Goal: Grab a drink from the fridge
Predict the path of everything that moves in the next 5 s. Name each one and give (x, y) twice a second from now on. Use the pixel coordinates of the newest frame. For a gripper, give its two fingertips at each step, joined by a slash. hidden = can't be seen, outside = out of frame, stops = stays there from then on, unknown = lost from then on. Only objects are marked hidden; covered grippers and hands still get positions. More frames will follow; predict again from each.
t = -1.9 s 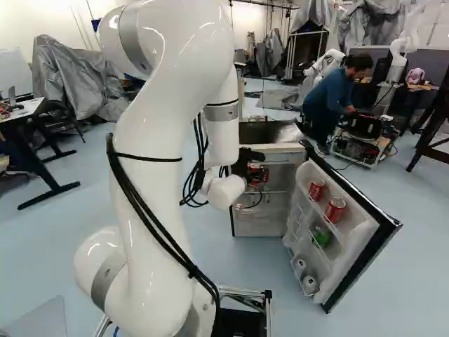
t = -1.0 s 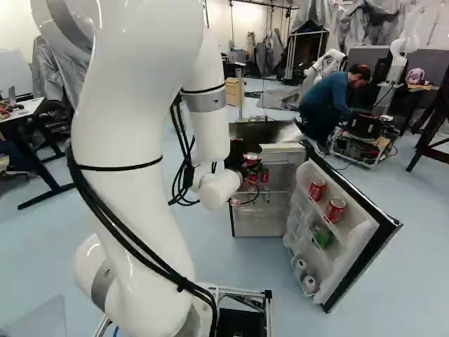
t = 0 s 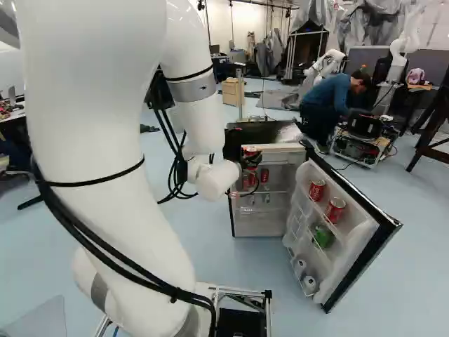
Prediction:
red soda can: (250, 157) (250, 155) (250, 151) (250, 147) (250, 143) (250, 140) (251, 137) (251, 135) stops
robot's right gripper: (250, 150)/(261, 152) (250, 147)/(261, 149) (250, 143)/(261, 145) (249, 139)/(260, 141) (249, 135)/(260, 137) (249, 132)/(259, 133) (249, 129)/(259, 130) stops

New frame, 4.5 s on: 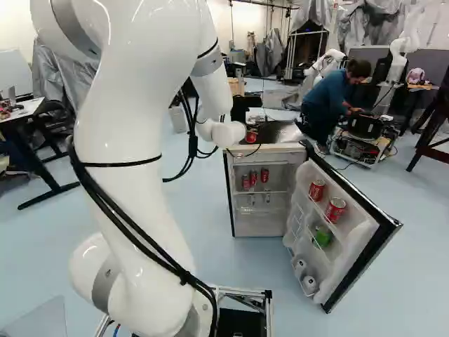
robot's right gripper: (249, 125)/(259, 126) (249, 126)/(259, 127) (249, 126)/(259, 127) (243, 126)/(264, 129) (241, 129)/(267, 133) (248, 128)/(275, 133) (262, 128)/(290, 136) (276, 132)/(304, 145) (287, 136)/(316, 153) (299, 137)/(331, 156) (311, 141)/(343, 162)

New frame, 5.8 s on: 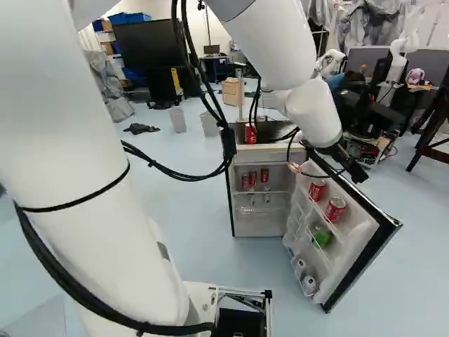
mini fridge door: (335, 227) (335, 227) (335, 227) (335, 227) (335, 227) (335, 227) (324, 228) (309, 228) (293, 225) (283, 218) (279, 215)
robot's right gripper: (327, 154)/(358, 180) (340, 156)/(371, 183) (346, 159)/(376, 186) (348, 162)/(378, 189) (349, 168)/(377, 195) (346, 176)/(373, 203) (340, 181)/(366, 209) (338, 183)/(364, 212) (333, 186)/(358, 216) (323, 188)/(347, 219) (311, 191)/(334, 223)

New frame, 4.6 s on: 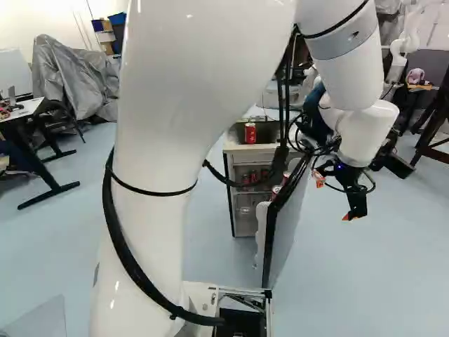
mini fridge door: (282, 217) (278, 214) (275, 212) stops
robot's right gripper: (321, 189)/(345, 220) (308, 192)/(331, 223) (295, 195)/(318, 227) (282, 200)/(306, 231) (274, 212)/(304, 243) (280, 228)/(318, 253) (286, 234)/(328, 248) (284, 226)/(324, 227) (279, 211)/(315, 206) (278, 204)/(311, 198) (278, 202)/(310, 195)

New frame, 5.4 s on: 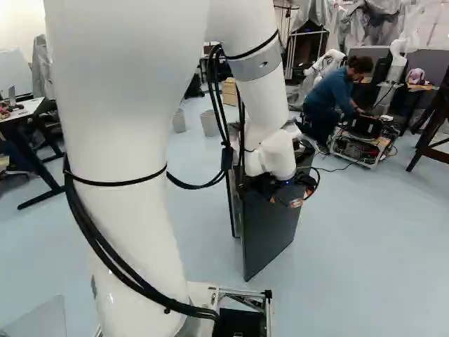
mini fridge door: (273, 210) (272, 208) (271, 207) (269, 204) (268, 202) (267, 200) (267, 199) (267, 197) (267, 194) stops
robot's right gripper: (276, 200)/(308, 193) (272, 198)/(303, 190) (269, 196)/(299, 187) (265, 193)/(294, 184) (261, 189)/(288, 179) (258, 185)/(285, 175) (258, 183)/(284, 173) (257, 181)/(283, 170) stops

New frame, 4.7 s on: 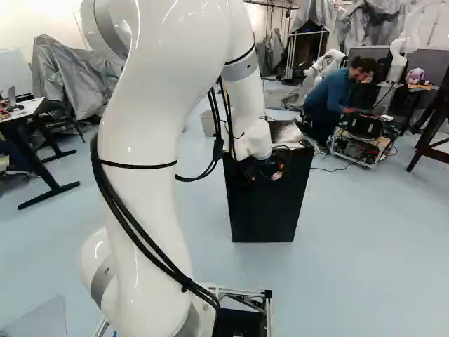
robot's right gripper: (256, 177)/(281, 167) (253, 179)/(279, 170) (246, 176)/(273, 172) (241, 170)/(268, 167) (241, 169)/(268, 167) (241, 168)/(268, 165) (241, 167)/(268, 164) (241, 166)/(268, 162) (241, 170)/(268, 167) (239, 170)/(268, 169) (233, 158)/(262, 157)

